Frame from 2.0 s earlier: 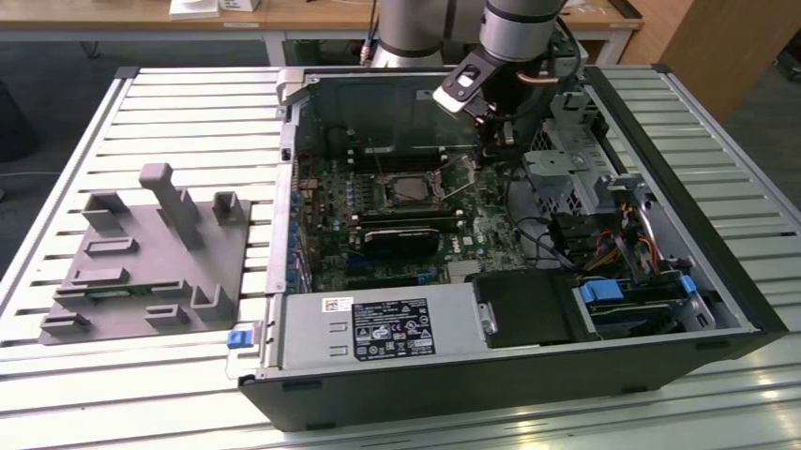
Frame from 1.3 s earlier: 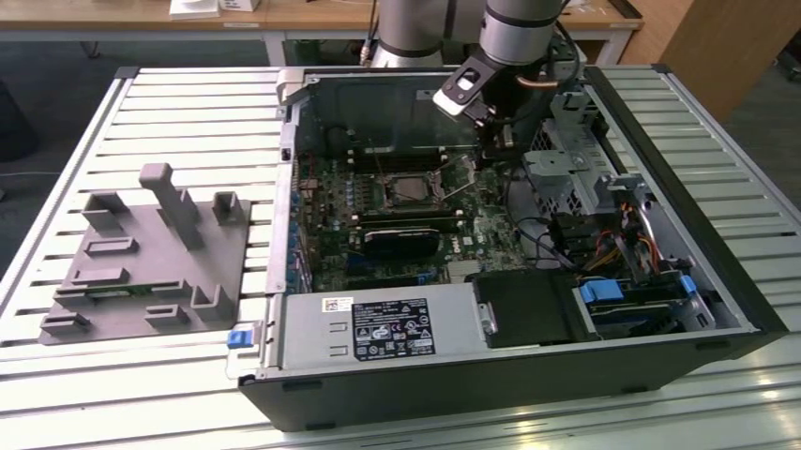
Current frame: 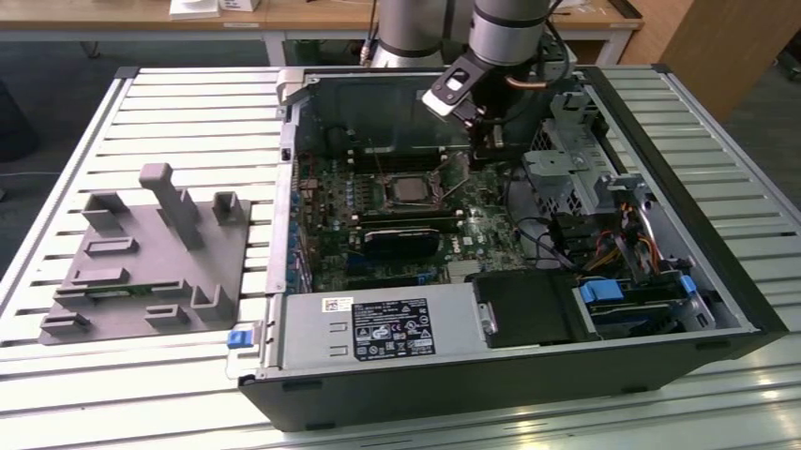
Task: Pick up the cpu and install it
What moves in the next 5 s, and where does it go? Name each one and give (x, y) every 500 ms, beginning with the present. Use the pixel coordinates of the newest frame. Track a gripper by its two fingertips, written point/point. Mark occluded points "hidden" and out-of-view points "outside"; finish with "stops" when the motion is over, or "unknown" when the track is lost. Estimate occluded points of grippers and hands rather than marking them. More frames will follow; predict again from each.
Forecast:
metal CPU socket load plate: (453, 174) (451, 174) (449, 173) (446, 171) (442, 170) (439, 170) (437, 170) (434, 170) (431, 170) stops
gripper: (474, 171)/(474, 171) (472, 171)/(472, 171) (466, 172)/(466, 171) (460, 172)/(460, 172) (454, 172)/(454, 172) (449, 173)/(449, 173) (444, 173)/(444, 173) (441, 174)/(441, 174) (439, 175)/(439, 175) (432, 176)/(432, 176) (431, 179)/(431, 178)

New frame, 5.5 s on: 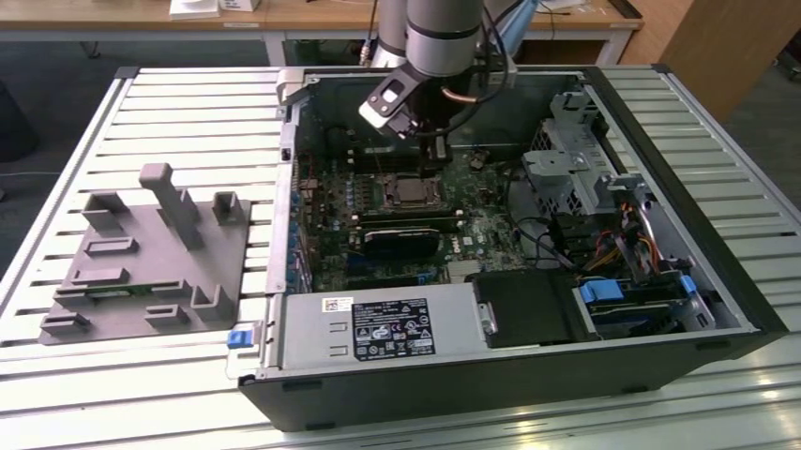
metal CPU socket load plate: (423, 172) (419, 175) (417, 178) (414, 182) (412, 185) stops
gripper: (427, 181)/(427, 181) (421, 183)/(421, 182) (419, 186)/(419, 186) (416, 189)/(416, 188) (410, 189)/(410, 189) (406, 190)/(406, 190) (402, 191)/(402, 191) stops

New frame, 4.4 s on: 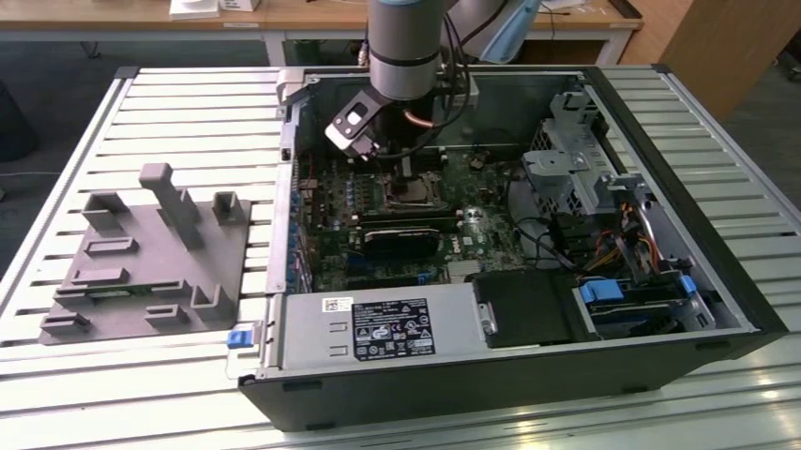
gripper: (400, 196)/(400, 195) (400, 197)/(400, 196) (405, 197)/(405, 196) (406, 195)/(406, 195) (406, 194)/(406, 194) (410, 194)/(409, 194) (413, 194)/(413, 193) stops

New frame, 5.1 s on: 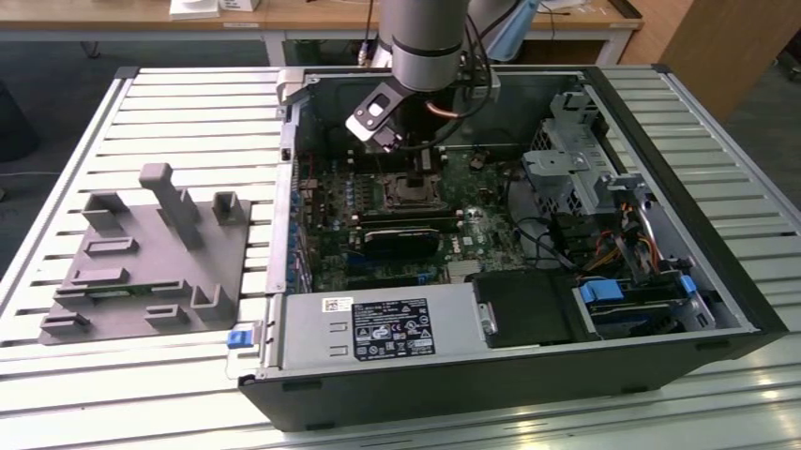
gripper: (415, 190)/(415, 189) (416, 187)/(416, 187) (416, 183)/(416, 182) (417, 176)/(417, 176) (418, 169)/(418, 169) (419, 162)/(419, 161) stops

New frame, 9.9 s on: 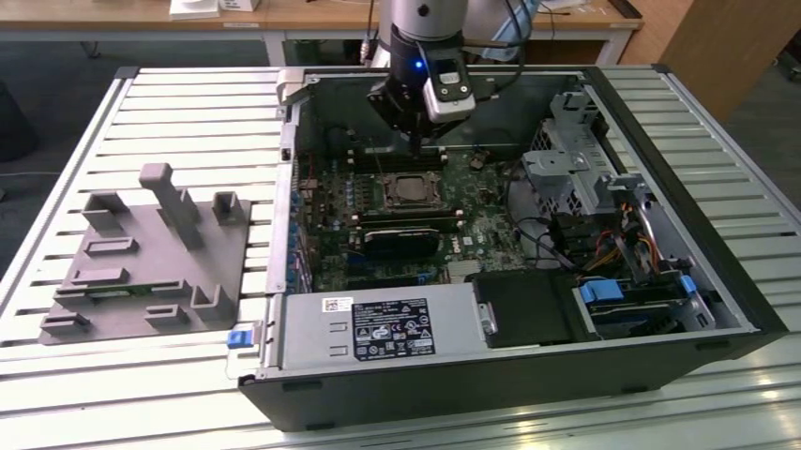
gripper: (415, 159)/(415, 159) (415, 159)/(414, 159) (415, 159)/(414, 159) (414, 160)/(414, 160) (413, 159)/(412, 159) (407, 159)/(407, 159) (398, 160)/(398, 160) (390, 161)/(390, 161) (382, 163)/(382, 163) (377, 164)/(376, 164) (372, 165)/(371, 165)

